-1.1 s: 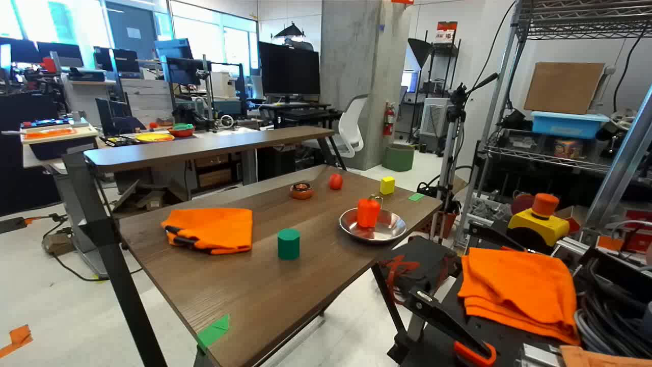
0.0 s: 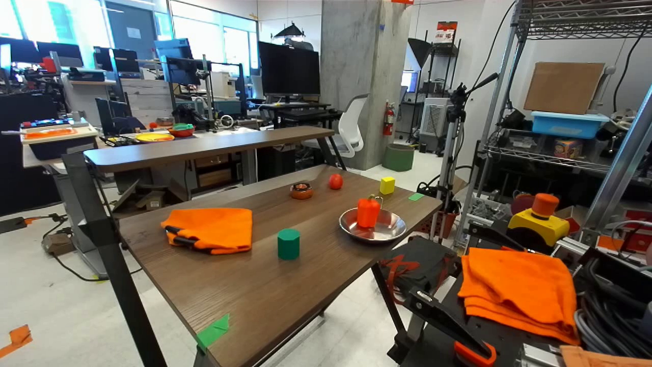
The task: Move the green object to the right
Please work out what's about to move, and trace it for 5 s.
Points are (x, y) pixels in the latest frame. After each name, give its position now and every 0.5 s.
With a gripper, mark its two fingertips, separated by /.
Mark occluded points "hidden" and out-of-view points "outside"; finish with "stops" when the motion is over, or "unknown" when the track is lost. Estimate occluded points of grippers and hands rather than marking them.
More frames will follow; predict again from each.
green cylinder: (288, 244) (288, 244) (288, 244) (288, 244) (288, 244) (288, 244) (288, 244) (289, 229) (296, 214) (306, 208) (316, 202)
gripper: outside (385, 53)/(341, 49) (333, 123)/(293, 134) (294, 177)/(253, 197) (300, 198)/(263, 221) (306, 214)/(272, 241) (300, 228)/(268, 256) (304, 228)/(289, 241) (305, 182)/(288, 188) (324, 179)/(307, 183) (328, 196)/(311, 201)

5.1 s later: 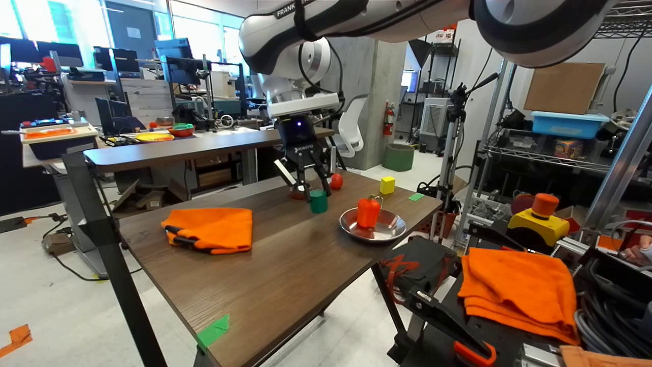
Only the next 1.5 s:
green cylinder: (318, 201) (323, 208) (326, 215) (326, 215)
gripper: (328, 197)/(312, 202) (333, 202)/(315, 208) (341, 196)/(304, 208) (328, 178)/(288, 189)

